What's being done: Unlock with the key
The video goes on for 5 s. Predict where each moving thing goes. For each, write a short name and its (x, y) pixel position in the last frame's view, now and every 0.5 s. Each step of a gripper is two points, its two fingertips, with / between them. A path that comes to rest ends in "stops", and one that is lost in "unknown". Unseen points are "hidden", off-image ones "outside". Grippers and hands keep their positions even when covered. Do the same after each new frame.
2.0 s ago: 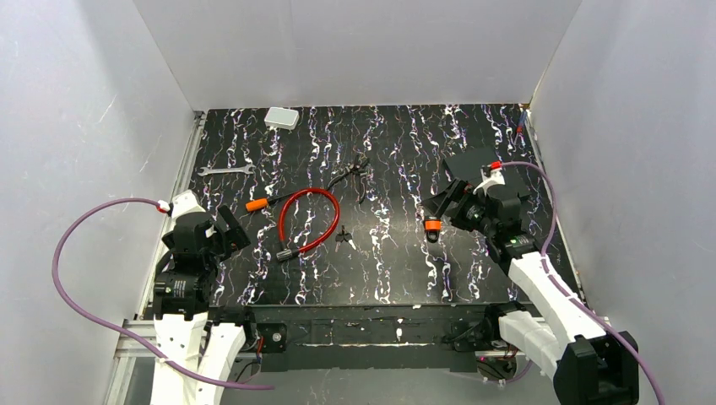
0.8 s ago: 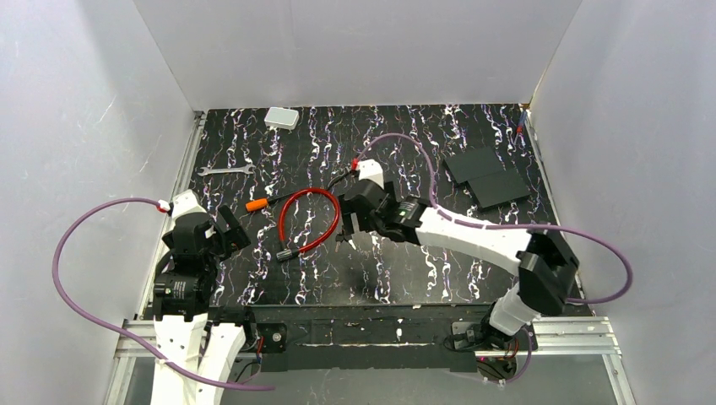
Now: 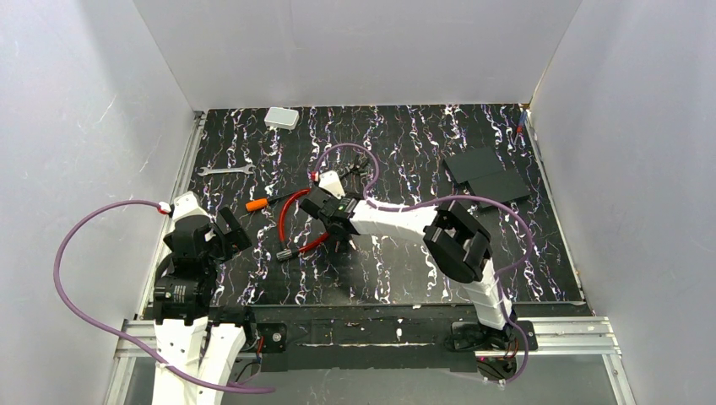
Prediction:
bunch of black-headed keys: hidden hidden hidden hidden (351, 239) (343, 247) (331, 253) stops
left gripper: (248, 245)/(224, 209) (248, 245)/(224, 209) (250, 246)/(226, 209) (262, 248)/(244, 213) (286, 243)/(280, 222) (307, 226)/(301, 221) (324, 236)/(320, 230) stops
right gripper: (345, 248)/(340, 229) (344, 242)/(341, 234) (344, 238)/(342, 232) (347, 232)/(345, 227) (348, 234)/(347, 230) (341, 241)/(340, 236) (329, 247)/(329, 243) (327, 246)/(327, 242) (326, 245)/(326, 241) (326, 252)/(324, 239) (326, 244)/(325, 239)

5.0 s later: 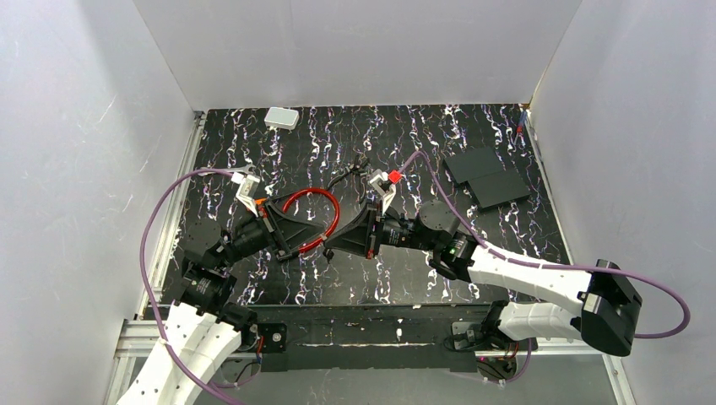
orange padlock: hidden hidden (432, 227) (432, 227) hidden hidden hidden hidden hidden hidden (355, 264)
bunch of black-headed keys: (328, 248) (363, 224) hidden hidden hidden hidden hidden hidden hidden hidden hidden
left gripper: (322, 233)/(319, 228) (331, 226)/(326, 220) (375, 224)/(361, 197) (421, 228)/(427, 194) (428, 232)/(435, 208) (425, 238)/(436, 219) (419, 245)/(433, 231) (387, 264)/(405, 250) (355, 283)/(376, 268) (343, 284)/(351, 260) (342, 295)/(340, 265)
right gripper: (326, 244)/(326, 239) (363, 220)/(363, 216) (437, 217)/(437, 212) (471, 213)/(472, 207) (475, 219)/(476, 213) (479, 225)/(479, 219) (481, 231)/(481, 225) (467, 231)/(467, 225) (453, 231)/(453, 226) (416, 233)/(415, 227) (383, 239)/(381, 233)

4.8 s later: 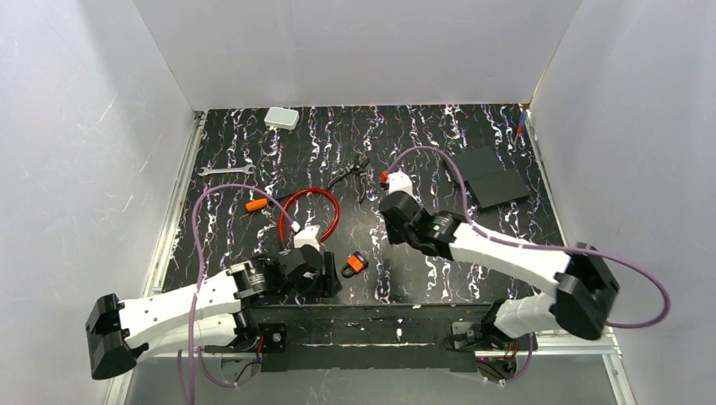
bunch of black-headed keys: hidden (367, 239) hidden hidden (380, 233) hidden hidden (421, 239) stops
left gripper: (336, 293)/(335, 261) (354, 298)/(351, 272) (354, 298)/(355, 275) (348, 288)/(355, 267) (347, 278)/(352, 251) (345, 271)/(359, 246) (346, 277)/(365, 257) (350, 283)/(366, 265) (352, 279)/(365, 266) stops
right gripper: (390, 239)/(388, 234) (370, 238)/(368, 234) (364, 249)/(361, 246) (367, 255)/(364, 252) (378, 242)/(375, 238) (399, 233)/(398, 228) (416, 233)/(415, 228) (422, 235)/(421, 230) stops

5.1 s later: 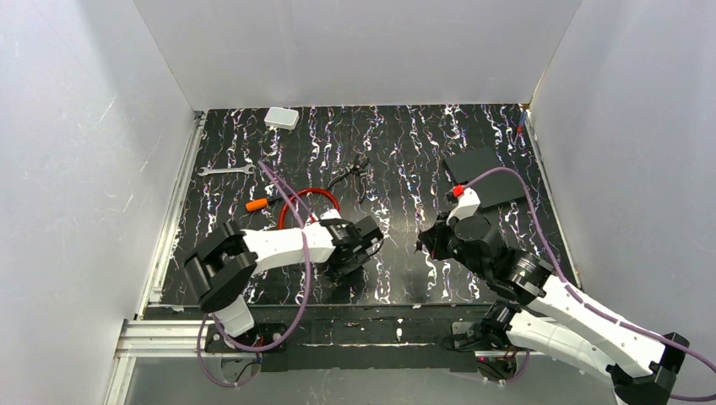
orange padlock: hidden hidden hidden (346, 238) (340, 235) (343, 238) (341, 234) (330, 202) (319, 183) (320, 169) (316, 165)
bunch of black-headed keys: (418, 244) (400, 259) (384, 265) (371, 269) (366, 262) (368, 263) (363, 259) (347, 242) (338, 237) (329, 222) (325, 213)
left gripper: (348, 274)/(358, 265) (352, 260)/(356, 252) (348, 247)/(354, 238) (350, 244)/(355, 233) (343, 242)/(349, 229) (346, 243)/(353, 230) (344, 238)/(350, 227) (335, 204)/(330, 198) (323, 186)/(318, 180) (324, 175)/(319, 169) (318, 174)/(314, 167)
right gripper: (420, 238)/(420, 234) (400, 253)/(400, 249) (381, 259)/(381, 256) (369, 265)/(369, 260) (364, 258)/(364, 254) (366, 258)/(366, 254) (361, 254)/(361, 250) (346, 238)/(346, 234) (333, 230)/(333, 225) (326, 217)/(326, 213) (321, 209)/(322, 205)

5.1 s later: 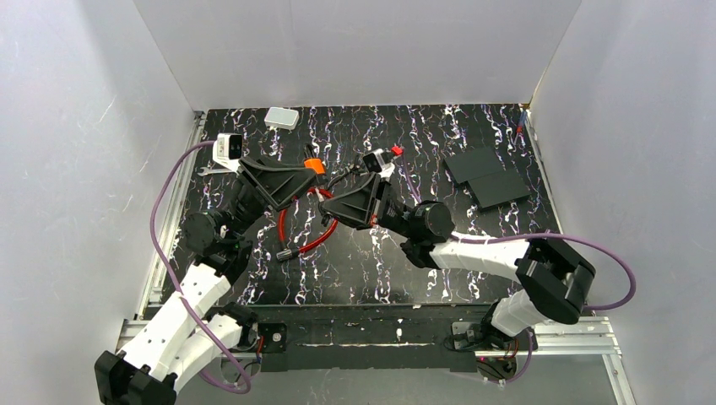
left gripper: (317, 173)/(312, 167) (315, 172)/(311, 165) (313, 168)/(309, 161) (311, 170)/(306, 163) (308, 169)/(303, 162) (306, 169)/(302, 161) stops

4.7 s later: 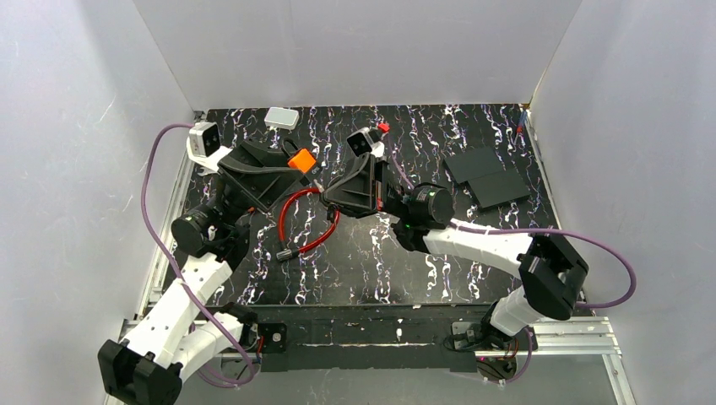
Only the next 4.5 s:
orange padlock: (301, 160) (302, 158) (303, 163) (302, 161) (298, 161) (298, 162) (302, 165) (306, 157) (314, 140) (331, 133)
bunch of black-headed keys: (326, 201) (327, 199) (328, 202) (327, 202) (322, 200) (321, 200) (321, 198) (324, 192) (329, 177) (341, 169)
left gripper: (302, 173)/(300, 161) (302, 172)/(301, 160) (304, 177)/(302, 165) (302, 176)/(301, 164) (298, 176)/(297, 163) (298, 177)/(296, 164) (303, 182)/(301, 169) (309, 197)/(306, 178) (318, 219)/(321, 184) (323, 229)/(329, 197)
right gripper: (322, 197)/(323, 192) (323, 194)/(324, 189) (324, 197)/(325, 192) (323, 196)/(325, 191) (319, 195)/(320, 190) (317, 196)/(318, 191) (318, 191)/(319, 186) (319, 183)/(320, 179) (324, 169)/(325, 165) (337, 161)/(338, 157)

